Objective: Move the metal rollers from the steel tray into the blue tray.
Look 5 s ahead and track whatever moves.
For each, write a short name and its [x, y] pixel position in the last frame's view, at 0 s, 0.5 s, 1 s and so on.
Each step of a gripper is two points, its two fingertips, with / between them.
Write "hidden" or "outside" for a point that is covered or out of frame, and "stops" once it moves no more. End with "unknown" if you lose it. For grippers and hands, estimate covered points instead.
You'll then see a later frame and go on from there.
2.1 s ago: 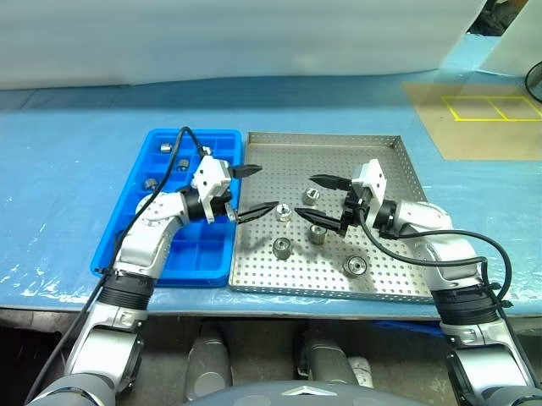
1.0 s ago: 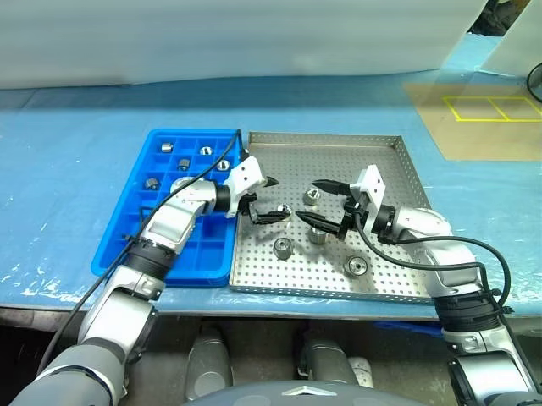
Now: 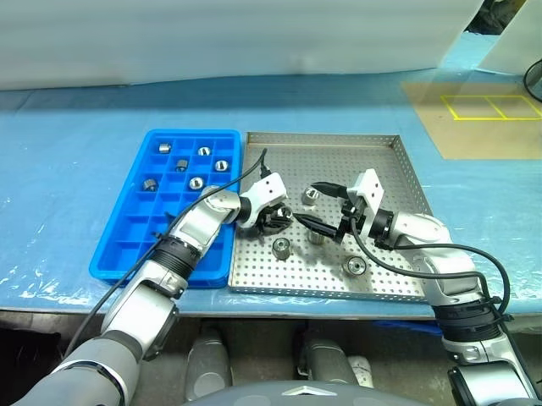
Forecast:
metal roller: [285, 214] [246, 194] [199, 170] [166, 167] hidden hidden hidden hidden hidden hidden [136, 218]
metal roller: [281, 248] [282, 248] [283, 248] [287, 248] [287, 248] [287, 248] [289, 248] [293, 248] [289, 247] [285, 246] [283, 245]
metal roller: [354, 266] [355, 267] [357, 267] [359, 268] [360, 268] [360, 268] [362, 269] [366, 270] [362, 268] [358, 265] [356, 264]
blue compartment tray: [175, 205] [176, 204] [177, 203] [181, 201] [182, 201] [182, 200] [185, 199] [191, 197] [186, 197] [181, 196] [178, 197]
left gripper: [287, 208]/[293, 222] [245, 190]/[255, 198] [193, 167]/[208, 169] [148, 169]/[166, 170] [133, 179]/[150, 179] [132, 190]/[149, 191] [135, 200]/[164, 202] [152, 198]/[201, 204] [201, 207]/[234, 224] [250, 217]/[267, 244] [280, 223]/[286, 254]
right gripper: [310, 184]/[292, 214] [300, 186]/[285, 216] [288, 187]/[275, 219] [279, 190]/[267, 223] [277, 194]/[266, 228] [279, 196]/[268, 230] [279, 199]/[268, 231] [283, 199]/[271, 231] [298, 201]/[286, 234] [313, 203]/[302, 236] [322, 204]/[310, 237]

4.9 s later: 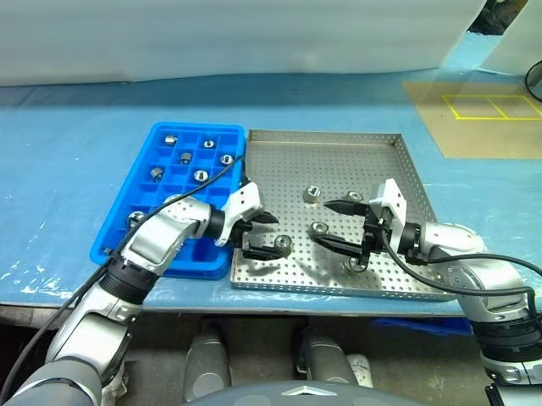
metal roller: [283, 245] [283, 245] [288, 241] [220, 144] [178, 168] hidden hidden hidden [173, 195] [166, 199] [166, 199]
metal roller: [318, 232] [318, 232] [318, 232] [320, 232] [327, 233] [326, 233] [326, 233] [327, 233] [321, 231] [315, 229] [305, 228]
blue compartment tray: [178, 196] [179, 198] [179, 198] [179, 197] [187, 194] [187, 194] [186, 195] [188, 193] [181, 196] [173, 199] [175, 198]
left gripper: [279, 221]/[285, 254] [284, 231]/[289, 253] [290, 229]/[296, 245] [212, 137]/[229, 141] [169, 164]/[186, 165] [161, 175]/[192, 177] [152, 184]/[203, 189] [249, 150]/[277, 172] [313, 192]/[323, 226] [319, 213]/[327, 244] [303, 221]/[311, 238]
right gripper: [323, 204]/[311, 238] [322, 203]/[307, 234] [321, 200]/[306, 232] [306, 200]/[295, 232] [297, 201]/[287, 234] [297, 204]/[287, 236] [297, 206]/[287, 237] [317, 196]/[305, 228] [345, 208]/[330, 238] [362, 219]/[343, 247] [354, 213]/[335, 242]

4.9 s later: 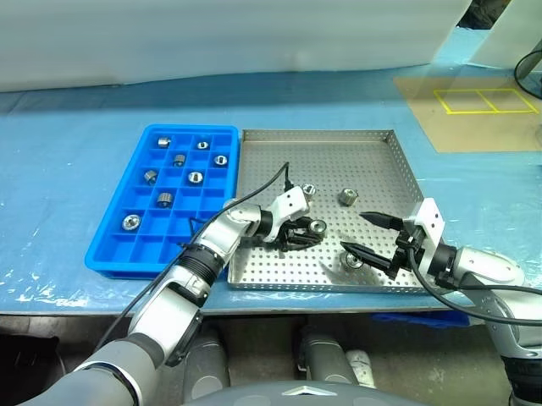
metal roller: [131, 222] [141, 217] [151, 211] [156, 208] [153, 210] [154, 209] [153, 209] [155, 207] [155, 207] [154, 207] [150, 210]
metal roller: [164, 200] [174, 196] [184, 192] [189, 190] [187, 190] [188, 189] [186, 189] [188, 189] [188, 189] [187, 189] [183, 189]
metal roller: [317, 229] [260, 224] [203, 218] [167, 227] [172, 240] hidden hidden hidden hidden hidden hidden
metal roller: [307, 192] hidden hidden hidden [327, 196] [327, 196] [326, 196] [328, 196] [326, 196] [323, 195] [302, 171]
metal roller: [348, 197] [358, 200] [368, 204] [373, 205] [372, 205] hidden hidden hidden hidden hidden [364, 201]
metal roller: [351, 261] [360, 264] [368, 268] [372, 271] [370, 270] [370, 269] [369, 268] [370, 268] [369, 267] [368, 266] [365, 265]
blue compartment tray: [173, 199] [183, 196] [192, 193] [198, 191] [196, 192] [196, 191] [195, 191] [197, 190] [196, 190] [196, 190] [191, 191]
left gripper: [315, 222]/[322, 240] [255, 218]/[267, 230] [195, 215]/[212, 221] [153, 222]/[181, 224] [151, 214]/[200, 219] [203, 179]/[237, 198] [240, 175]/[270, 202] [244, 177]/[273, 203] [247, 177]/[275, 203] [249, 177]/[278, 204] [230, 172]/[260, 196]
right gripper: [359, 214]/[340, 243] [333, 210]/[318, 240] [306, 206]/[297, 237] [291, 203]/[284, 235] [294, 198]/[284, 229] [306, 175]/[289, 201] [320, 184]/[301, 207] [325, 187]/[309, 211] [325, 188]/[312, 208] [323, 189]/[315, 203] [301, 166]/[293, 177]

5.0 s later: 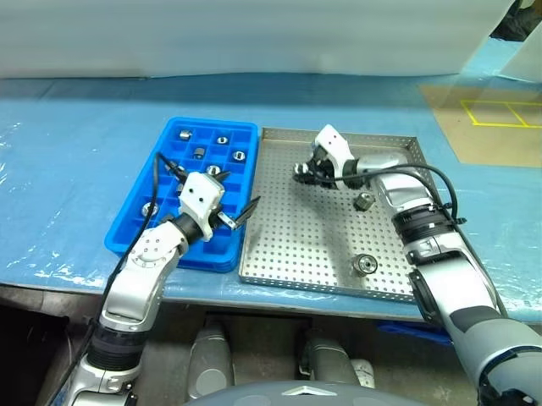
metal roller: [150, 210] hidden hidden [166, 200] [160, 205] [152, 209] [143, 214] [145, 212] [156, 207] [164, 202] [156, 206]
metal roller: [183, 189] [190, 188] [194, 186] [198, 184] [193, 187] [184, 190] [176, 194] [179, 193] [190, 188] [198, 185] [188, 188]
metal roller: [302, 171] [237, 155] [229, 177] [220, 199] [211, 211] [203, 213] [195, 216] hidden [210, 211] [215, 209] hidden
metal roller: [364, 201] hidden hidden hidden hidden hidden [359, 197] [296, 162] [245, 176] [242, 191] hidden
metal roller: [365, 265] hidden hidden [373, 275] [372, 270] [364, 265] [357, 262] [361, 265] hidden hidden [362, 261]
blue compartment tray: [191, 191] [199, 189] [203, 188] [207, 187] [202, 190] [193, 192] [184, 195] [187, 194] [198, 190] [206, 188] [197, 190]
left gripper: [230, 172]/[260, 196] [200, 186]/[234, 209] [207, 187]/[240, 211] [214, 189]/[246, 213] [236, 189]/[265, 216] [260, 193]/[283, 225] [278, 196]/[297, 231] [252, 193]/[275, 223] [223, 198]/[252, 226] [214, 197]/[245, 224] [246, 187]/[270, 217]
right gripper: [301, 166]/[293, 177] [237, 148]/[229, 164] [242, 157]/[234, 179] [248, 166]/[239, 194] [291, 177]/[281, 201] [327, 186]/[316, 201] [356, 191]/[346, 200] [292, 155]/[281, 166] [241, 169]/[231, 184] [235, 176]/[224, 202] [290, 187]/[280, 215]

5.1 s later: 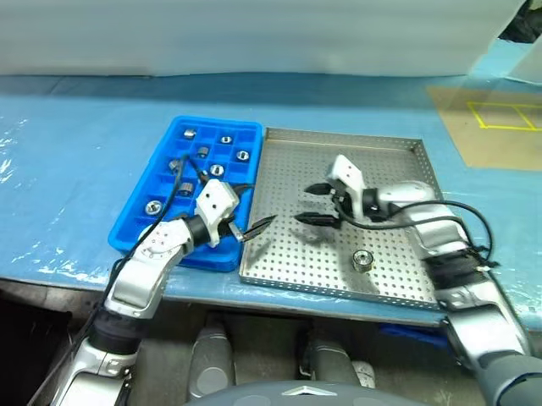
metal roller: [153, 207] [136, 218] [135, 220] [148, 212] [138, 201] [154, 194] [152, 194] [149, 195] [152, 193] stops
metal roller: [185, 189] [169, 197] [168, 198] [181, 192] [174, 187] [184, 183] stops
metal roller: hidden [155, 244] hidden [166, 239] [144, 231] [156, 224] [156, 223] [155, 223] [160, 222] stops
metal roller: hidden [190, 219] hidden hidden [181, 213] [192, 209] [193, 208] [192, 207] [196, 206] [195, 206] hidden
metal roller: hidden [213, 197] [213, 199] [225, 195] [218, 199] hidden hidden hidden hidden hidden hidden
metal roller: [362, 261] [347, 253] [336, 234] [257, 200] [223, 209] [220, 201] [213, 216] [203, 232] [202, 242] [201, 244] hidden
blue compartment tray: [195, 190] [177, 198] [176, 199] [190, 194] [182, 188] [195, 186] stops
left gripper: [254, 185]/[277, 215] [279, 193]/[297, 228] [275, 195]/[292, 228] [237, 201]/[263, 231] [208, 215]/[240, 241] [212, 206]/[241, 235] [211, 212]/[241, 241] [206, 222]/[237, 250] [188, 223]/[220, 251] [197, 217]/[229, 246] [206, 204]/[236, 233]
right gripper: [304, 189]/[294, 217] [353, 241]/[340, 265] [335, 228]/[329, 242] [253, 193]/[248, 209] [220, 200]/[217, 218] [218, 194]/[213, 211] [209, 208]/[205, 227] [199, 223]/[196, 243] [193, 217]/[186, 247] [198, 209]/[194, 244] [229, 193]/[224, 214]

